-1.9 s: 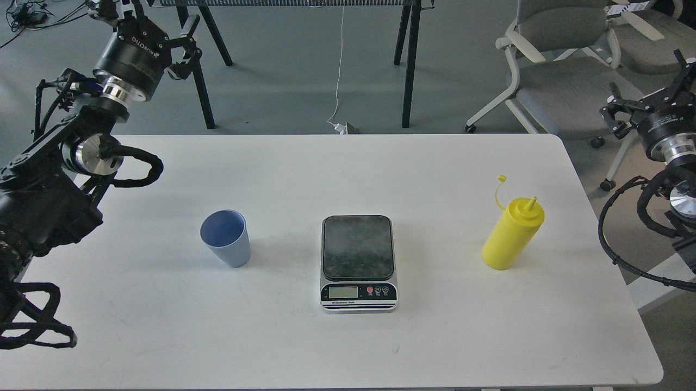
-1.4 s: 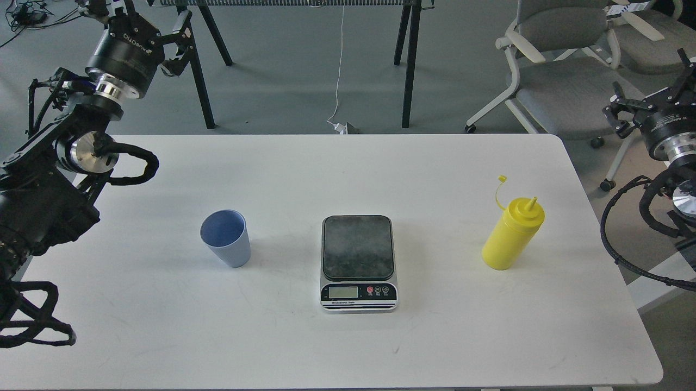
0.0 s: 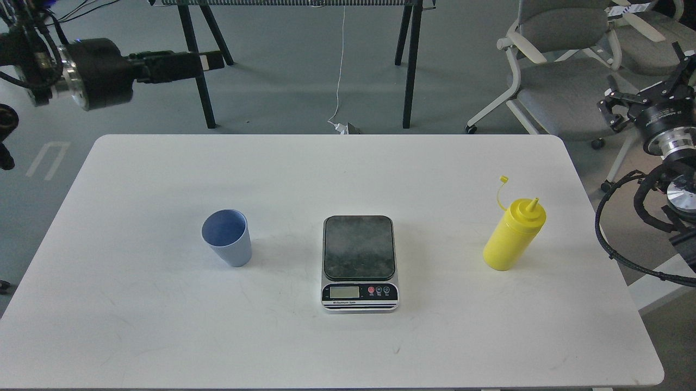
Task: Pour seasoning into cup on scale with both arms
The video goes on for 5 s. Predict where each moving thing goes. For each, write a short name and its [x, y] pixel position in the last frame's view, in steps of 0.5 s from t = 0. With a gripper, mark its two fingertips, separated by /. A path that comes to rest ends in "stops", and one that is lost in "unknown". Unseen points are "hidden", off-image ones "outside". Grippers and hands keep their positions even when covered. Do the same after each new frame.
blue plastic cup: [226, 238] [226, 238] [226, 238] [226, 238] [226, 238] [226, 238] [226, 238] [228, 227] [305, 207] [367, 198] [364, 210]
robot's left gripper: [229, 73]/[199, 70] [266, 197]/[239, 171] [238, 221]/[211, 194] [225, 230]/[198, 205] [227, 230]/[201, 206] [226, 237]/[204, 216] [217, 229]/[217, 229] [218, 224]/[218, 224] [283, 160]/[283, 160] [356, 180]/[356, 180] [354, 206]/[353, 206]
robot's right gripper: [674, 45]/[615, 74] [674, 46]/[614, 75] [674, 47]/[615, 76] [675, 48]/[616, 77] [678, 48]/[618, 77] [682, 48]/[621, 77] [683, 50]/[623, 79] [685, 53]/[624, 81] [683, 53]/[623, 81] [683, 58]/[623, 85] [685, 61]/[624, 88]

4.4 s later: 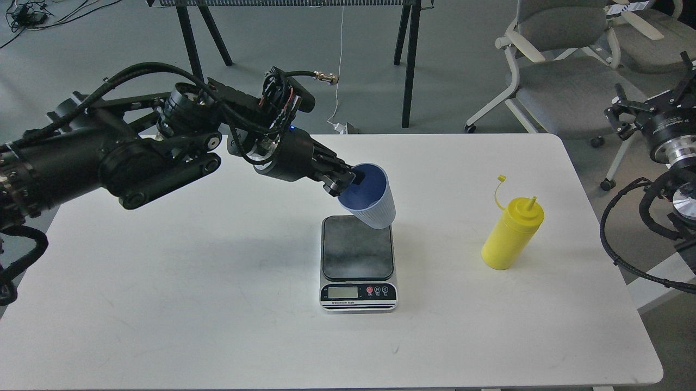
blue plastic cup: [368, 195] [365, 208] [362, 221] [362, 230] [367, 228] stops
robot's left gripper: [358, 183]/[358, 183] [359, 207]/[358, 207] [344, 213]/[343, 212] [356, 223]/[352, 218] [361, 230]/[343, 208] [386, 178]/[355, 164] outside/[235, 9] [169, 14]/[166, 57] [193, 46]/[189, 85] [198, 75]/[192, 112] [209, 84]/[203, 120]
robot's right gripper: [683, 55]/[623, 83] [684, 60]/[624, 87] [688, 61]/[627, 87] [689, 63]/[628, 89] [691, 66]/[631, 92] [691, 68]/[630, 94] [693, 60]/[632, 87] outside outside/[686, 58] outside/[653, 137] [674, 228]/[618, 238]

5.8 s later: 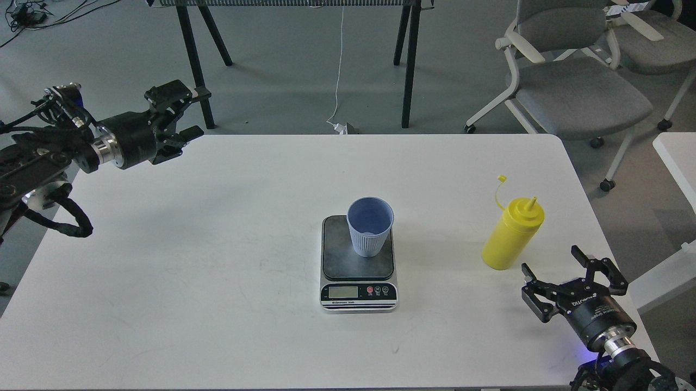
yellow squeeze bottle: [513, 234] [513, 234] [513, 234] [513, 234] [512, 234] [510, 231] [525, 210] [496, 85] [435, 84] [399, 93] [386, 95]
robot's left gripper: [207, 94]/[200, 130] [206, 100]/[199, 136] [206, 103]/[200, 138] [206, 108]/[199, 143] [206, 111]/[199, 146] [208, 116]/[201, 150] [207, 118]/[200, 153] [209, 117]/[202, 152] stops
robot's right gripper: [574, 248]/[528, 263] [561, 239]/[516, 256] [544, 231]/[501, 249] [529, 223]/[488, 241] [520, 219]/[484, 234] [507, 224]/[496, 228] [523, 197]/[518, 198] [494, 68]/[489, 73] [423, 71]/[422, 75] [390, 81]/[391, 84] [372, 89]/[374, 92]

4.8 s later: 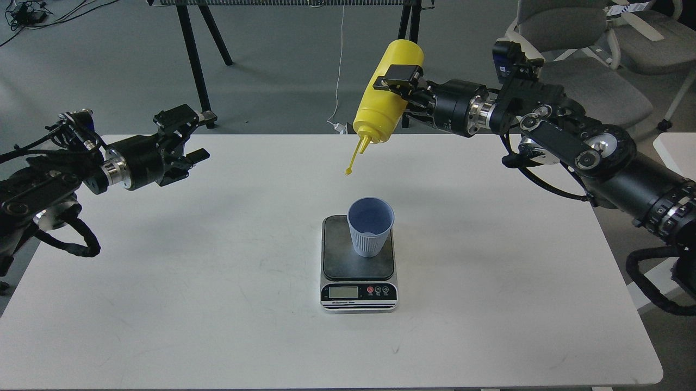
yellow squeeze bottle: [388, 93] [380, 99] [383, 103] [380, 113] [377, 112] hidden [656, 41] [607, 124] [580, 188] [550, 209] [533, 211]
robot's left gripper: [213, 118]/[207, 153] [213, 121]/[207, 155] [218, 122]/[212, 157] [218, 123]/[212, 157] [219, 124]/[212, 158] [219, 126]/[212, 160] [220, 131]/[212, 164] [218, 134]/[209, 167] stops
robot's right gripper: [378, 84]/[380, 87] [366, 93]/[369, 95] [371, 99]/[375, 101] [368, 112]/[371, 113] [364, 57]/[367, 60] outside [651, 10]/[644, 12] [599, 131]/[593, 131] [571, 186]/[564, 185] [544, 211]/[538, 210] [536, 205]/[516, 203]

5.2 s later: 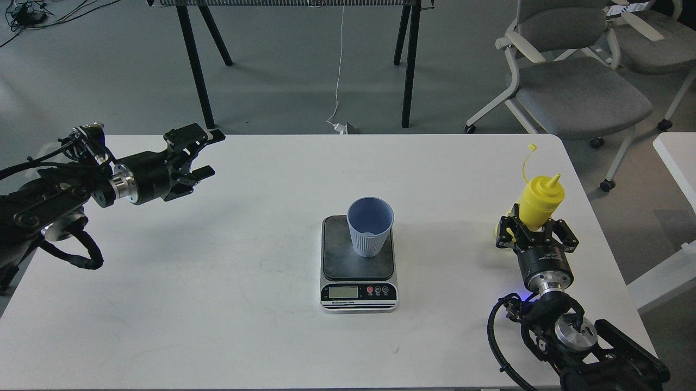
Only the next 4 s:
robot's left gripper: [221, 137]/[212, 170] [222, 136]/[212, 169] [222, 136]/[212, 169] [221, 136]/[212, 169] [221, 133]/[212, 166] [219, 124]/[211, 158] [220, 100]/[217, 136] [225, 69]/[224, 108] [211, 41]/[218, 84]
robot's right gripper: [544, 208]/[509, 205] [540, 211]/[496, 210] [563, 230]/[517, 229] [650, 258]/[594, 260] outside outside outside/[598, 14] outside/[518, 30] [559, 4]/[516, 48]

